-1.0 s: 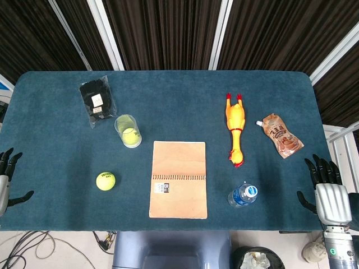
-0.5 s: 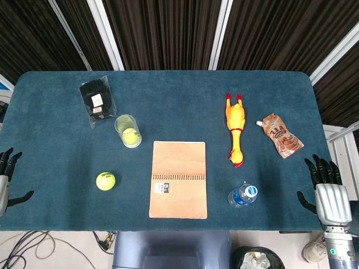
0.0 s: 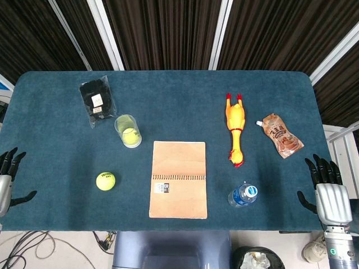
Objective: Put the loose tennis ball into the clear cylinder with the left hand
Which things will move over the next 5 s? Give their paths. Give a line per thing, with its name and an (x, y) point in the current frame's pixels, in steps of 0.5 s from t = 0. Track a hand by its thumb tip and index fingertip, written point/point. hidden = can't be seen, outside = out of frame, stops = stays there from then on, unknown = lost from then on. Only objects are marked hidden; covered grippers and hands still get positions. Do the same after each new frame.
yellow tennis ball: (105, 181) (105, 181) (105, 181) (105, 181) (106, 181) (103, 175) (104, 152) (115, 129) (122, 124) (124, 126) (126, 130)
left robot hand: (36, 192)/(26, 152) (62, 190)/(63, 152) (95, 197)/(107, 162) (106, 197)/(119, 166) (108, 193)/(118, 170) (105, 186)/(112, 166) (108, 162)/(112, 142) (119, 139)/(124, 117) (125, 134)/(132, 111) (122, 137)/(130, 109) (113, 142)/(120, 110)
right robot hand: (298, 192)/(306, 159) (299, 192)/(307, 159) (301, 191)/(310, 158) (304, 191)/(313, 158) (306, 192)/(315, 158) stops

